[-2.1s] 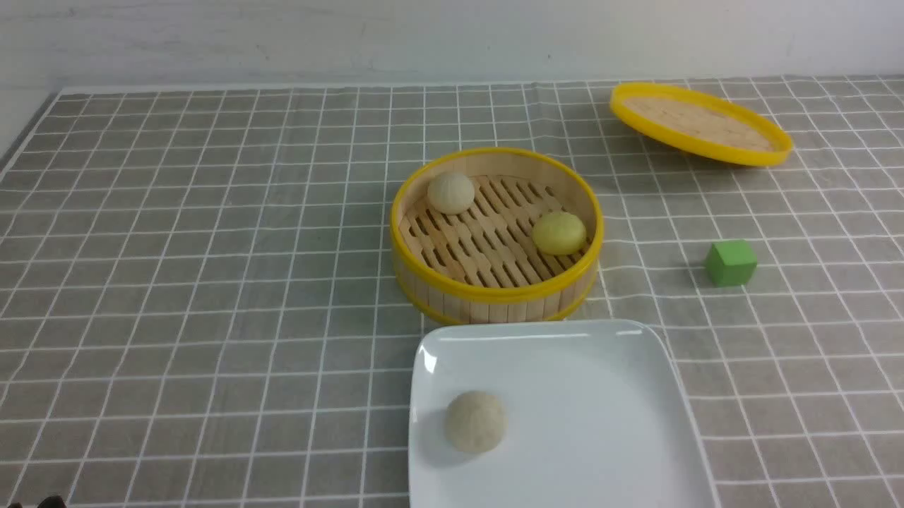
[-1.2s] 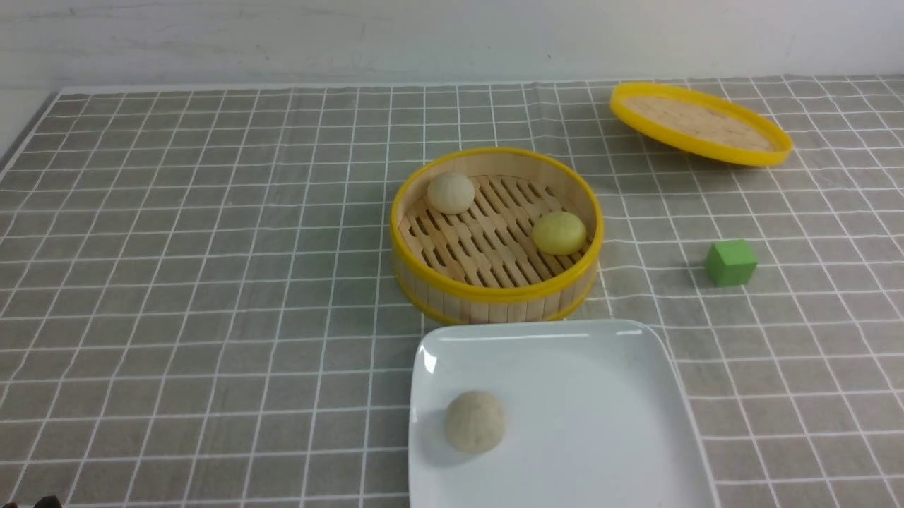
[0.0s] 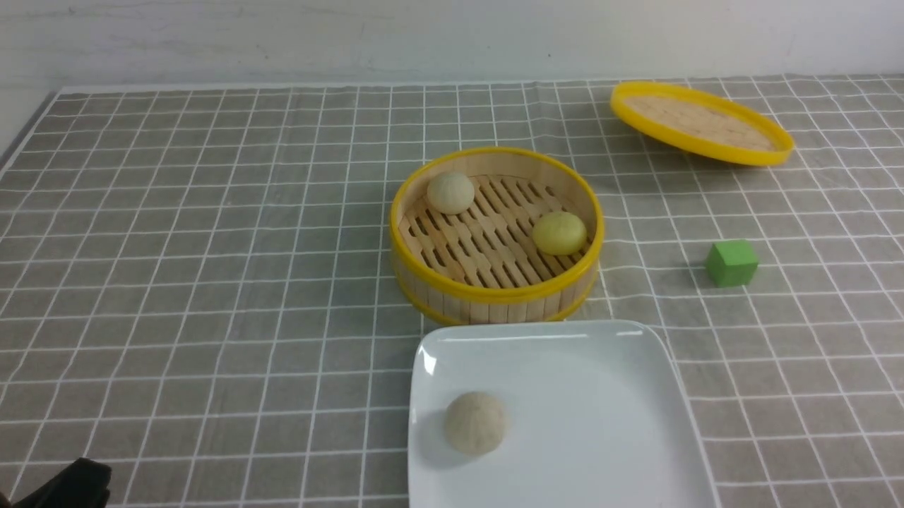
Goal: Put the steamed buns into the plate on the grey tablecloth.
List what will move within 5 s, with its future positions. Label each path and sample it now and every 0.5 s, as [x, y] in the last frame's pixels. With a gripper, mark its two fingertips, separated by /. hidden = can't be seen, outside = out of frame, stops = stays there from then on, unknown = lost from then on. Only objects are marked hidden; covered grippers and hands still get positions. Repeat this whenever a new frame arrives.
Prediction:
yellow steamed bun: [559, 233] [559, 233] [559, 233] [559, 233] [559, 234] [564, 264] [576, 336] [588, 407] [595, 450] stops
robot's left gripper: [95, 493]/[96, 472] [93, 429]/[93, 429] [166, 451]/[166, 451] [163, 452]/[166, 451] [159, 457]/[165, 455] [157, 461]/[166, 458] [146, 464]/[158, 461] [137, 458]/[161, 450] [144, 339]/[192, 321] [378, 219]/[418, 210] [435, 173]/[475, 173]
robot's right gripper: outside outside [642, 270]/[646, 269] [545, 216]/[566, 206] [555, 235]/[584, 223] [577, 220]/[579, 219] [665, 230]/[667, 230] [586, 428]/[605, 420] [668, 349]/[705, 333] [848, 418]/[848, 418] [846, 427]/[846, 427]

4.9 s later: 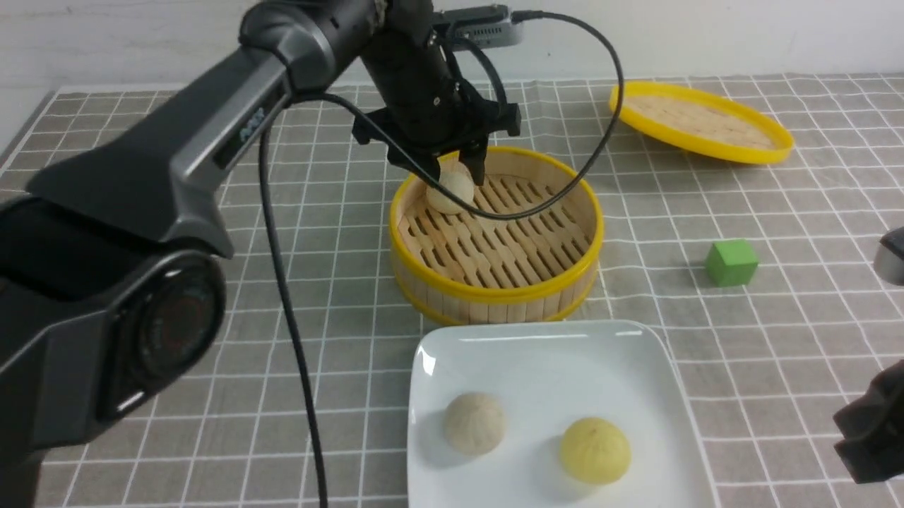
white steamed bun: [451, 192] [462, 168] [489, 186] [513, 323] [524, 382] [526, 389] stops
robot's left gripper: [440, 178]/[482, 177] [440, 203]/[465, 204] [501, 60]/[504, 60] [515, 373]/[518, 374] [510, 375]/[538, 387] [484, 259]/[535, 280] [488, 227]/[489, 227] [486, 224]/[486, 224] [469, 229]/[471, 230] [390, 130]/[393, 132] [195, 381]/[198, 382]
robot's right gripper: [846, 426]/[847, 426] [844, 426]/[845, 425] [847, 422]/[849, 420] [859, 429]/[862, 427] outside outside outside outside outside outside outside

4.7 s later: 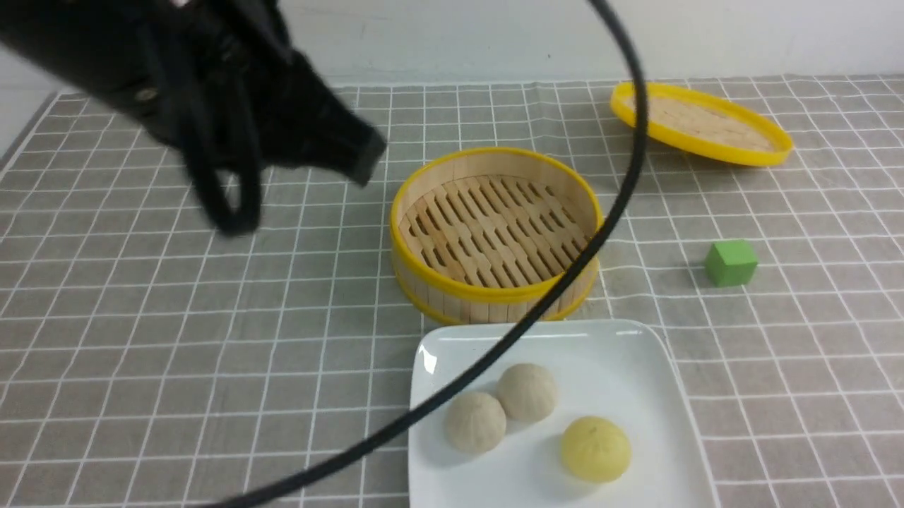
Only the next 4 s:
robot's left gripper: [292, 145]/[295, 146] [280, 436]/[282, 437] [296, 455]/[300, 456] [196, 427]/[201, 428] [50, 507]/[58, 506] outside outside stops

